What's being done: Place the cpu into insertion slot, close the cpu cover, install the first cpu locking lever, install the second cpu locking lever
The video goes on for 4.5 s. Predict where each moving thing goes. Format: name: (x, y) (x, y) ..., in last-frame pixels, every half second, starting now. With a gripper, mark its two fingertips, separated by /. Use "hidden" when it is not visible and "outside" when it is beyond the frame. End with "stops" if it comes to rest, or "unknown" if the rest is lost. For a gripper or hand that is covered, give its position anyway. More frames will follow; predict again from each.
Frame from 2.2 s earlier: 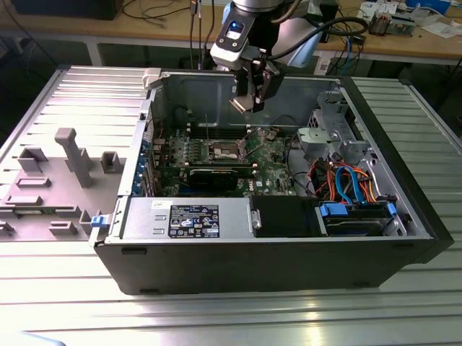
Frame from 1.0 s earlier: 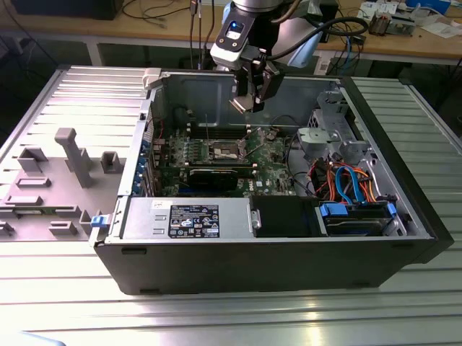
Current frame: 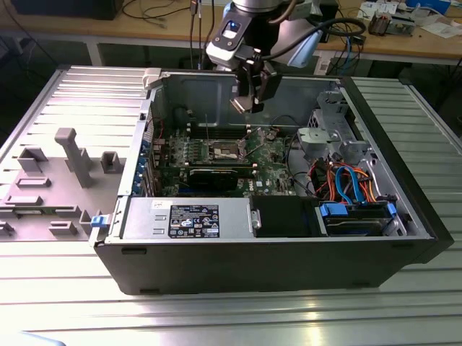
square silver CPU chip: (245, 104) (245, 105) (245, 105) (245, 106) (245, 107) (245, 107) (245, 108) (245, 109) (244, 112) (244, 114)
gripper: (255, 111)/(244, 97) (254, 112)/(245, 98) (254, 113)/(244, 99) (253, 115)/(245, 101) (253, 115)/(245, 101) (253, 115)/(245, 101) (253, 115)/(245, 101) (252, 117)/(245, 103) (251, 121)/(245, 106) (250, 122)/(245, 108)

